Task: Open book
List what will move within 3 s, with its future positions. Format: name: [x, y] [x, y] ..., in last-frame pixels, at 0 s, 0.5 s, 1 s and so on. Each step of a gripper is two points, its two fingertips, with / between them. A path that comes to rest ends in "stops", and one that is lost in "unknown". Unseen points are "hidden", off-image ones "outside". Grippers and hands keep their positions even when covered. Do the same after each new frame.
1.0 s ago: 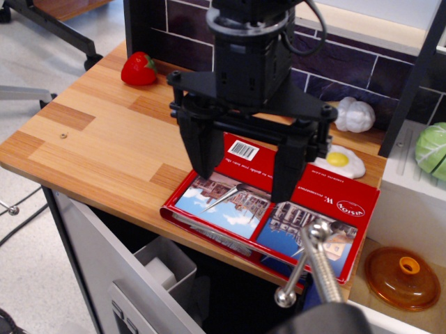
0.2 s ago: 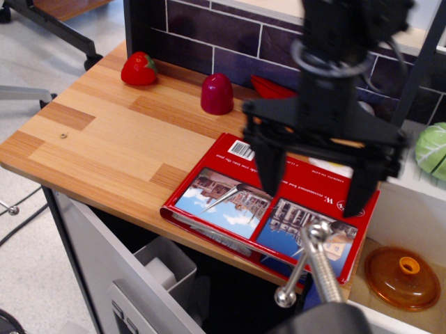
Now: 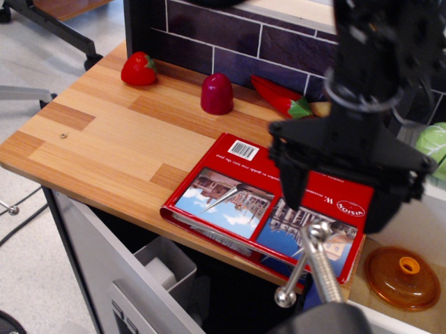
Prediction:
red hardcover book: [272, 209] [272, 209] [272, 209] [272, 209] [272, 209] [268, 205] [262, 189]
black robot gripper: [293, 209]/[370, 232] [326, 226]/[396, 257] [335, 228]/[396, 255] [326, 228]/[381, 252] [307, 225]/[361, 253] [305, 187]/[360, 222] [262, 82]/[322, 113]

